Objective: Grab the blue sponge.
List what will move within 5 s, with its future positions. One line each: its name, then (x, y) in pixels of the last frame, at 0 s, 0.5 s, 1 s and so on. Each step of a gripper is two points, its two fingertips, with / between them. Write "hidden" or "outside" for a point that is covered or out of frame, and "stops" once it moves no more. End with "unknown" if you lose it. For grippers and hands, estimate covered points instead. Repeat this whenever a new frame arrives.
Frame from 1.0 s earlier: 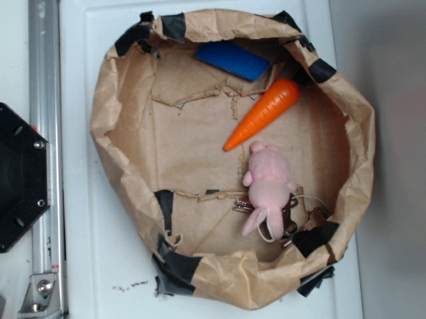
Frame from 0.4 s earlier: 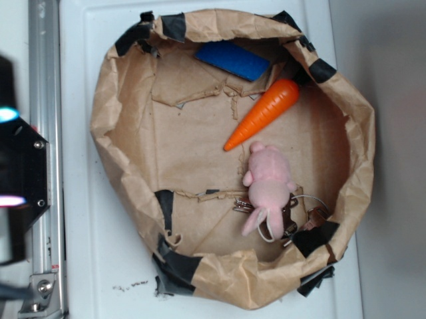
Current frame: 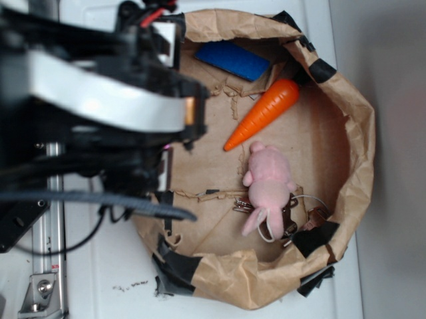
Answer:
blue sponge: (232, 60) (232, 60) (232, 60) hidden hidden hidden (232, 60) (232, 60) (232, 60) (227, 65) (205, 96)
black robot gripper: (168, 62)/(166, 153) (204, 71)/(195, 151) (225, 74)/(209, 144) (220, 58)/(202, 123) (218, 43)/(200, 105) (230, 40)/(208, 100) (236, 39)/(212, 97) (239, 39)/(212, 95) (240, 39)/(216, 93) (230, 52)/(217, 84) (210, 84)/(194, 116)

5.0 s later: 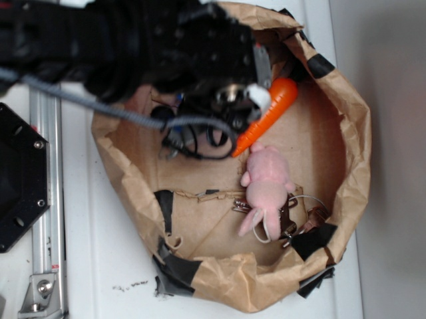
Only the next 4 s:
blue sponge: (205, 96) hidden (210, 77) (207, 71) (208, 73) (210, 79) (212, 82) (212, 94) (223, 108)
black robot gripper: (210, 84)/(194, 116) (203, 87)/(188, 120) (212, 67)/(196, 107) (213, 50)/(199, 97) (217, 51)/(205, 99) (222, 56)/(212, 104) (224, 65)/(217, 104) (224, 77)/(215, 116) (234, 90)/(225, 133)

